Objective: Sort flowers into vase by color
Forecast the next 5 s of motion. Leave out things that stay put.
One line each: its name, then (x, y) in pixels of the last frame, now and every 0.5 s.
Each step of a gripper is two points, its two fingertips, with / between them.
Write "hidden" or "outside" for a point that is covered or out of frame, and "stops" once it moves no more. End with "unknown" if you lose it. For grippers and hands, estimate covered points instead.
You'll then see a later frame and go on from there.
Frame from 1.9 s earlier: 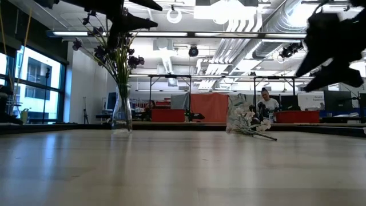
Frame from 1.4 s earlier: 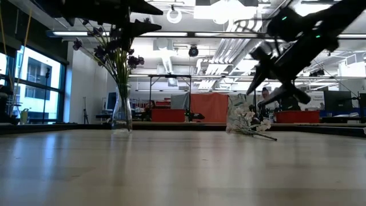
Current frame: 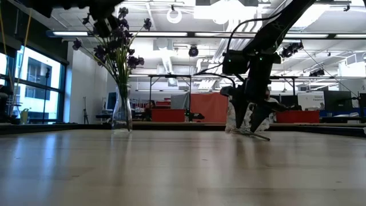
white blossom sprig: (246, 122) (246, 122) (239, 101) (241, 51) hidden hidden hidden hidden hidden hidden hidden
robot's left gripper: outside (120, 10)/outside (122, 29)/(119, 15) (131, 30)/(130, 17) (165, 15)/(166, 3) outside outside outside outside (204, 1)/(204, 1) (204, 4)/(204, 4)
robot's right gripper: (239, 129)/(252, 132) (242, 139)/(254, 141) (246, 115)/(247, 115) (271, 61)/(271, 62) outside outside outside outside outside outside outside

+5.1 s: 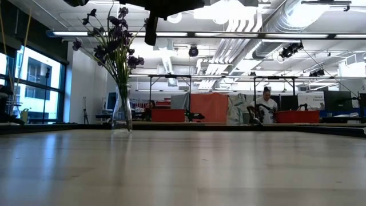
robot's left gripper: (204, 4)/(204, 4) (205, 3)/(205, 3) (205, 1)/(205, 1) (206, 2)/(206, 2) (205, 7)/(205, 7) (204, 15)/(204, 15) (204, 19)/(204, 19) (204, 27)/(204, 27) (203, 49)/(203, 49) (200, 53)/(200, 53) (202, 48)/(202, 48)
robot's right gripper: outside outside outside outside outside outside outside outside (307, 15)/(314, 28) (307, 49)/(320, 59) (316, 76)/(328, 82)

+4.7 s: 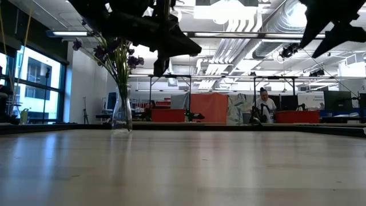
white flower bunch with green stems: hidden hidden hidden hidden hidden hidden hidden (341, 124) (279, 94) (241, 27) (234, 3)
robot's left gripper: (201, 51)/(201, 51) (202, 48)/(202, 48) (202, 48)/(202, 48) (193, 57)/(193, 57) (193, 57)/(193, 57) (193, 57)/(193, 57) (193, 59)/(193, 59) (196, 57)/(196, 57) (195, 29)/(195, 29) outside outside
robot's right gripper: (301, 49)/(313, 58) (329, 84)/(342, 92) (309, 81)/(322, 90) (345, 91)/(361, 96) outside outside outside (349, 134)/(353, 134) (259, 87)/(259, 87) (228, 18)/(228, 18) outside

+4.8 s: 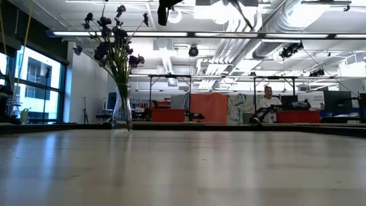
white flower bunch with green stems: (234, 3) hidden hidden hidden (192, 2) (196, 3) hidden hidden (236, 2) (234, 2) hidden
robot's left gripper: outside outside outside outside outside outside outside outside outside outside (218, 17)/(223, 1)

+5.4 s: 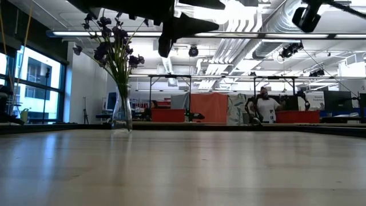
robot's left gripper: (219, 26)/(224, 10) (218, 22)/(223, 4) (218, 21)/(223, 3) (218, 21)/(223, 3) (218, 21)/(223, 2) (218, 25)/(223, 7) (218, 28)/(223, 11) (218, 29)/(223, 13) stops

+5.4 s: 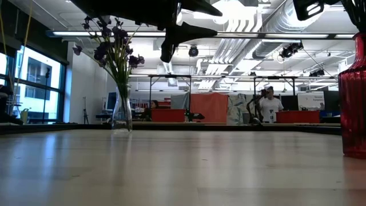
white flower bunch with green stems: (360, 13) (362, 12) (363, 11) (361, 13) (356, 14) (351, 16) (346, 18) (348, 18) (349, 18) (347, 19) (347, 20)
red ribbed glass vase: (363, 102) (365, 102) (365, 102) (365, 102) (360, 102) (355, 102) (350, 102) (354, 102) (356, 102) (353, 102) (351, 102)
robot's left gripper: (217, 32)/(222, 17) (219, 30)/(223, 13) (219, 30)/(223, 13) (219, 31)/(223, 14) (214, 44)/(219, 29) (212, 50)/(217, 35) (211, 52)/(216, 38) (210, 49)/(215, 35) (200, 38)/(205, 26) (199, 41)/(203, 30) (199, 41)/(203, 30)
robot's right gripper: outside outside outside outside outside outside outside outside outside (324, 1)/(323, 2) outside

